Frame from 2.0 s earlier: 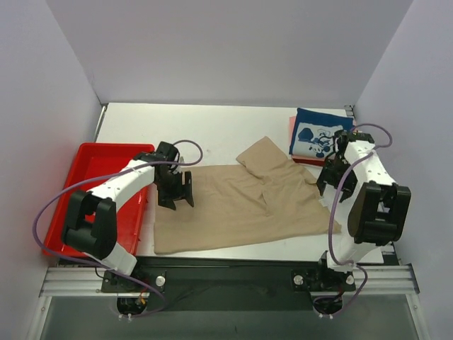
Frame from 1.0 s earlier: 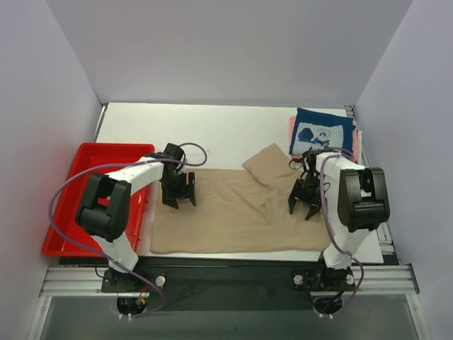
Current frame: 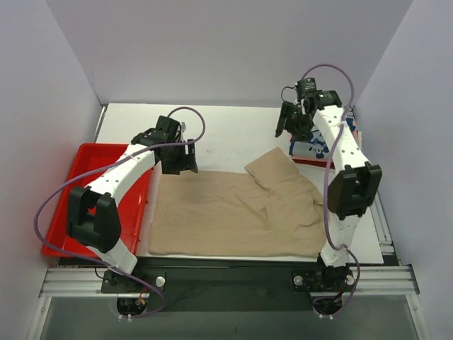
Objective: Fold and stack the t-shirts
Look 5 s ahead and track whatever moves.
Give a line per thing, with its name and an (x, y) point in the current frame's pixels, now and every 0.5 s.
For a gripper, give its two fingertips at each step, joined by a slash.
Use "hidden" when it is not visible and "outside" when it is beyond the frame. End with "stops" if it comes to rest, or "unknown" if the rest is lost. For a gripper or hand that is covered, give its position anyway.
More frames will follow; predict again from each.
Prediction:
tan t-shirt: (242, 210) (242, 210) (242, 210) (242, 210) (242, 210) (242, 210) (242, 209) (242, 209) (242, 206) (243, 194) (240, 198)
robot's left gripper: (180, 173)/(197, 170) (180, 169)/(197, 166) (176, 169)/(192, 165) (173, 170)/(189, 165) (163, 174)/(177, 172) (161, 173)/(170, 172) (160, 168)/(168, 167) (165, 168)/(167, 167) (168, 167)/(168, 167) (170, 149)/(170, 149) (164, 158)/(164, 158)
robot's right gripper: (276, 136)/(290, 140) (268, 154)/(281, 156) (270, 148)/(283, 150) (276, 149)/(278, 150) (287, 149)/(289, 150) (291, 145)/(293, 146) (290, 145)/(293, 146) (289, 145)/(292, 146) (286, 138)/(288, 139) (289, 121)/(291, 122) (299, 140)/(301, 141)

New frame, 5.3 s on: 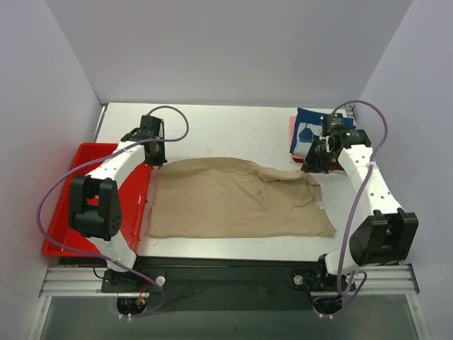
tan t-shirt: (239, 200) (239, 204) (240, 206) stops
robot's left gripper: (160, 164)/(160, 164) (154, 178)/(154, 178) (146, 190)/(158, 191) (164, 187)/(180, 186) (177, 181)/(192, 179) (176, 182)/(192, 179) (171, 190)/(187, 187) (170, 194)/(186, 191) (170, 195)/(186, 192) (173, 184)/(189, 181) (174, 185)/(190, 182)
robot's right gripper: (303, 169)/(305, 170) (314, 195)/(317, 196) (317, 208)/(321, 210) (301, 198)/(318, 205) (281, 186)/(294, 191) (282, 189)/(288, 192) (284, 198)/(286, 198) (276, 212)/(278, 213) (266, 215)/(279, 217) (301, 182)/(314, 186) (308, 175)/(318, 178)

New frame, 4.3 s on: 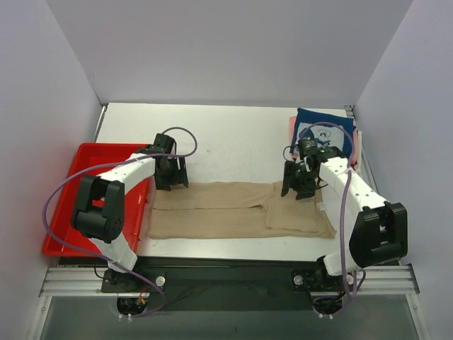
tan t-shirt: (241, 210) (241, 209) (241, 209) (241, 209) (242, 209) (244, 209) (245, 209) (251, 208) (252, 208) (253, 207) (255, 204)
robot's left gripper: (171, 189)/(187, 185) (173, 186)/(189, 182) (174, 185)/(190, 182) (174, 186)/(190, 182) (173, 186)/(189, 182) (173, 186)/(189, 182) (171, 184)/(188, 182) (176, 170)/(194, 168) (181, 197)/(198, 193) (179, 197)/(197, 193) (178, 193)/(196, 191)
robot's right gripper: (282, 195)/(296, 198) (306, 177)/(317, 180) (311, 172)/(320, 175) (310, 176)/(313, 177) (320, 180)/(322, 181) (327, 183)/(329, 184) (331, 184)/(333, 185) (329, 177)/(343, 184) (314, 192)/(329, 202) (313, 203)/(327, 211) (316, 198)/(331, 205)

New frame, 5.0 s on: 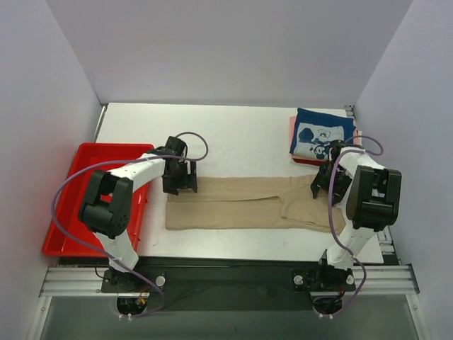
tan t-shirt: (255, 203) (255, 203) (248, 207) (232, 211) (221, 208) (218, 199) (217, 198) (217, 197) (215, 192) (214, 187) (221, 188)
robot's left gripper: (177, 193)/(196, 191) (189, 185)/(207, 184) (190, 192)/(207, 191) (172, 214)/(192, 213) (168, 218)/(188, 216) (170, 214)/(190, 213) (177, 216)/(196, 215) (178, 216)/(197, 215) (178, 210)/(197, 209) (182, 218)/(200, 217) (194, 225)/(212, 222)
robot's right gripper: (316, 198)/(331, 205) (314, 183)/(329, 191) (300, 190)/(315, 195) (272, 185)/(286, 188) (247, 164)/(261, 167) (237, 145)/(252, 150) (251, 162)/(267, 167) (257, 169)/(272, 173) (248, 149)/(261, 154) (247, 134)/(259, 142) (249, 132)/(261, 140)

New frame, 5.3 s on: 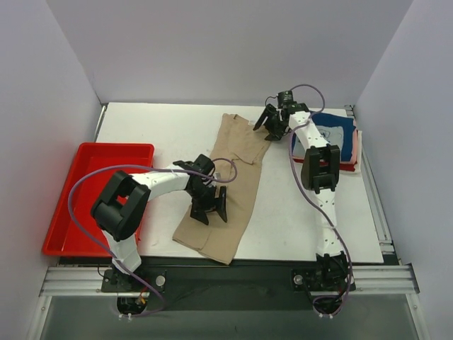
tan t-shirt: (229, 187) (230, 187) (230, 185) (232, 182) (235, 177) (238, 174) stops
robot's left gripper: (209, 224)/(226, 221) (212, 221)/(230, 219) (215, 213)/(232, 212) (215, 212)/(233, 211) (221, 211)/(238, 209) (213, 195)/(230, 193) (188, 213)/(204, 214) (192, 227)/(204, 227) (193, 229)/(205, 229) (195, 233)/(205, 233) (201, 235)/(205, 235)
robot's right gripper: (254, 130)/(266, 139) (252, 136)/(265, 143) (251, 154)/(264, 160) (249, 141)/(262, 148) (251, 133)/(264, 141) (253, 121)/(266, 130) (251, 197)/(264, 201) (259, 229)/(269, 232) (256, 239)/(265, 241) (259, 242)/(263, 243) (260, 243)/(263, 243)

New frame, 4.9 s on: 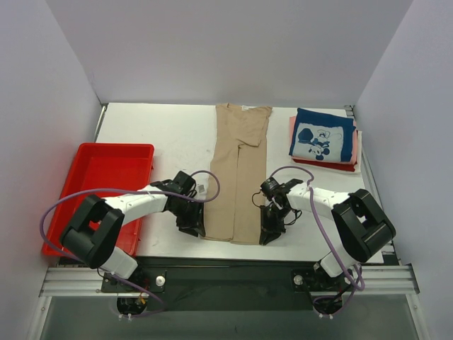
tan t-shirt: (238, 174) (239, 176) (240, 180) (243, 180) (243, 172) (243, 164) (243, 160) (243, 156) stops
robot's left gripper: (198, 235)/(205, 234) (206, 238)/(206, 238) (208, 245)/(208, 245) (211, 239)/(211, 239) (213, 212)/(213, 212) (216, 180)/(216, 180) (219, 155)/(219, 155) (210, 156)/(222, 152) (206, 179)/(218, 175) (208, 194)/(219, 192) (214, 192)/(216, 191)
robot's right gripper: (260, 243)/(264, 243) (261, 243)/(263, 243) (267, 249)/(270, 249) (273, 249)/(276, 249) (269, 217)/(272, 218) (267, 182)/(270, 182) (266, 155)/(268, 156) (265, 153)/(276, 157) (263, 165)/(276, 169) (267, 194)/(276, 196) (267, 193)/(272, 195)

